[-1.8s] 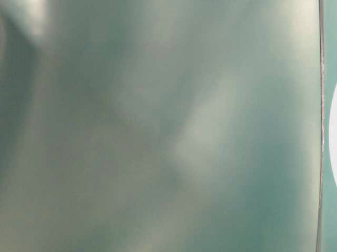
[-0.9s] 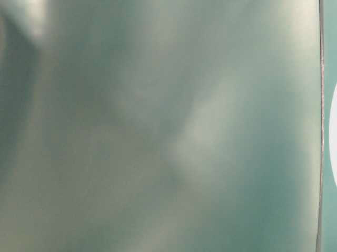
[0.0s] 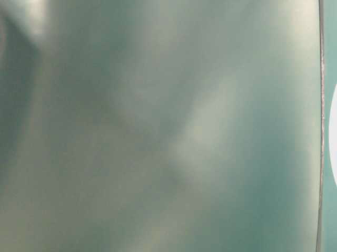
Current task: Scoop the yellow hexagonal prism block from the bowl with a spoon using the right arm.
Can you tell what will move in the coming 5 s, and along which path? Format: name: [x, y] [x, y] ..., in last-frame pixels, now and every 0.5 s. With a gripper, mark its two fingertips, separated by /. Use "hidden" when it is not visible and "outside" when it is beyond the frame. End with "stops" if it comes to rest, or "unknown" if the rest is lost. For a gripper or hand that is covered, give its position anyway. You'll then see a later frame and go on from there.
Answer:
red plastic spoon: hidden hidden hidden hidden hidden hidden hidden [312, 26] [302, 40] [303, 50] [305, 62]
robot's right gripper: outside outside outside outside outside outside outside outside [272, 8]/[272, 18] [295, 52]/[293, 58] [306, 65]/[302, 66]

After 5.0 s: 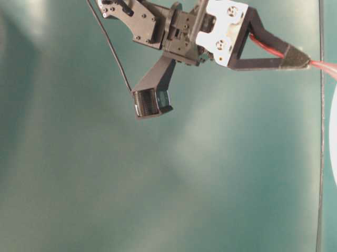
red plastic spoon: [304, 61] [310, 66] [319, 79] hidden [325, 133] [324, 129] [303, 98] [300, 72] [313, 57] [329, 61] [320, 79]
robot's right gripper: [306, 65]/[302, 66] outside/[330, 69] outside outside/[330, 127] [312, 135]/[306, 130] [304, 130]/[300, 125] [257, 97]/[260, 94] [269, 49]/[272, 44] [289, 59]/[288, 53] [325, 70]/[319, 63] outside

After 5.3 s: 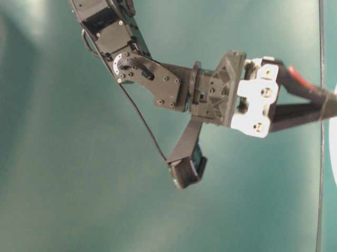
red plastic spoon: [315, 89] [312, 102] [310, 115] [305, 121] [298, 118] [290, 115] [265, 108] [232, 102] [224, 106] [221, 106] [221, 106]
yellow hexagonal prism block: hidden hidden hidden hidden hidden hidden [269, 147] [235, 140] [226, 143] stops
white bowl: [333, 135] [333, 131] [332, 126] [331, 125] [332, 129] [332, 132] stops
robot's right gripper: outside/[336, 112] outside/[330, 128] [324, 154]/[319, 140] [325, 156]/[319, 142] [323, 139]/[318, 127] [306, 120]/[305, 110] [232, 96]/[240, 90] [215, 88]/[224, 83] [204, 92]/[214, 87] [202, 92]/[212, 87] [200, 92]/[210, 87]

